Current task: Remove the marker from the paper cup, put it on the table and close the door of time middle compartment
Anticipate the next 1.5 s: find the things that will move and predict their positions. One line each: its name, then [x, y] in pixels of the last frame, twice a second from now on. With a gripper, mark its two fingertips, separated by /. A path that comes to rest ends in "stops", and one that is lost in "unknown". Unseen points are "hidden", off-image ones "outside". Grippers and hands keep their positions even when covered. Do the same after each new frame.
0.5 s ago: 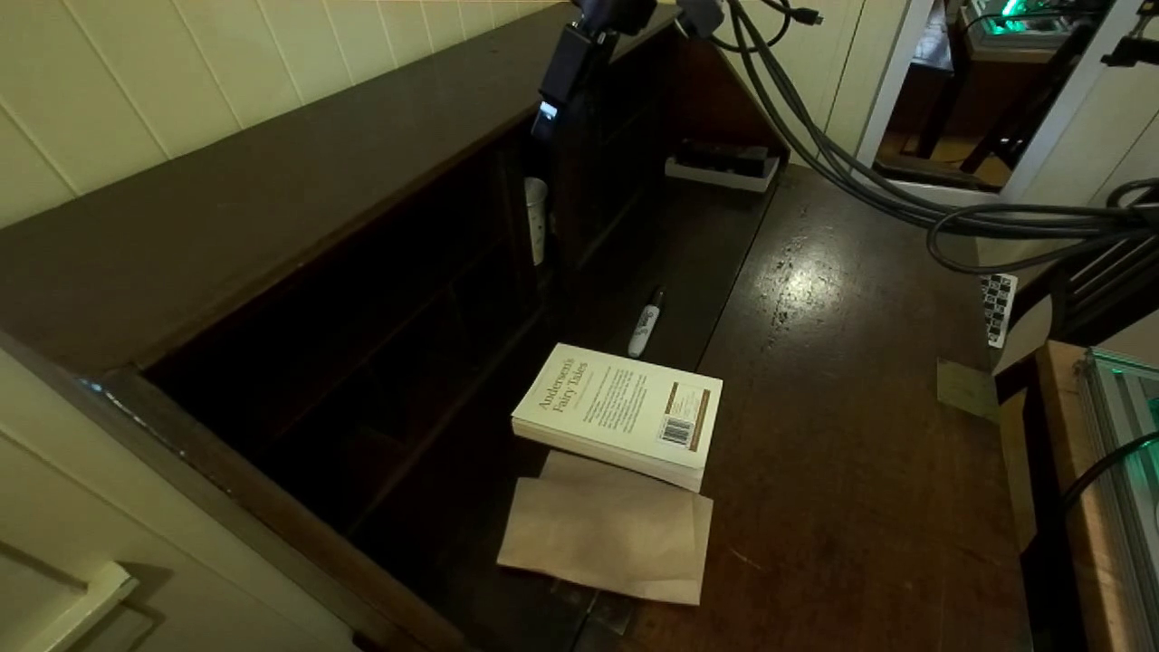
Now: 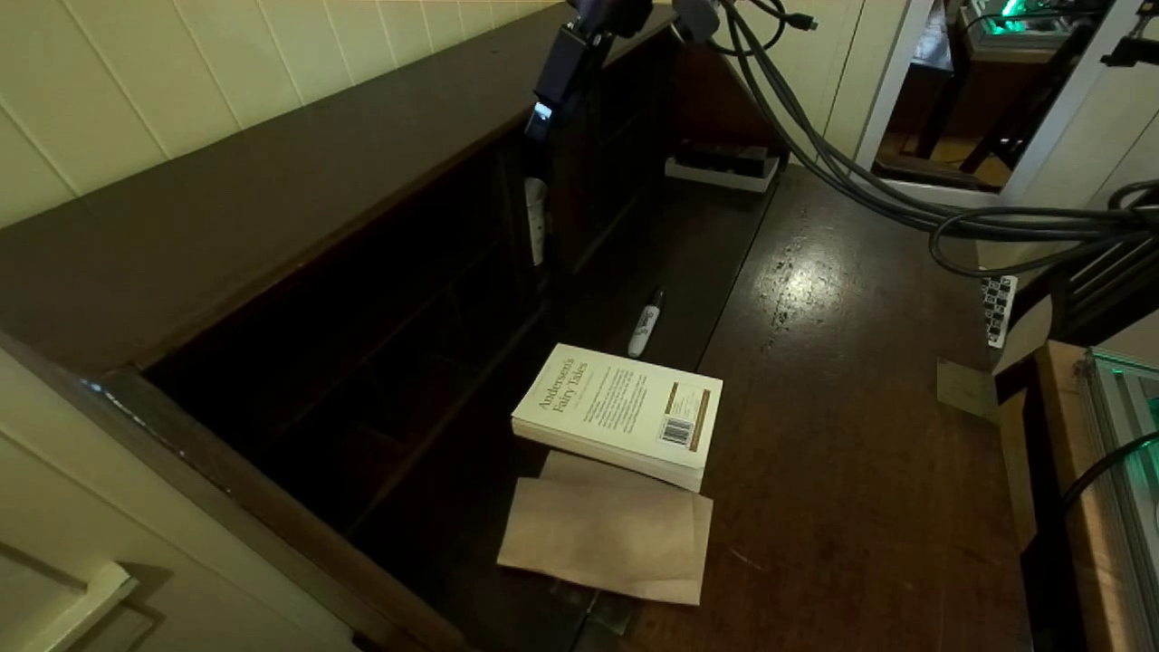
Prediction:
gripper: [559, 121]/[537, 138] [567, 88]/[547, 103] [622, 113]/[610, 141] [622, 147]/[610, 177]

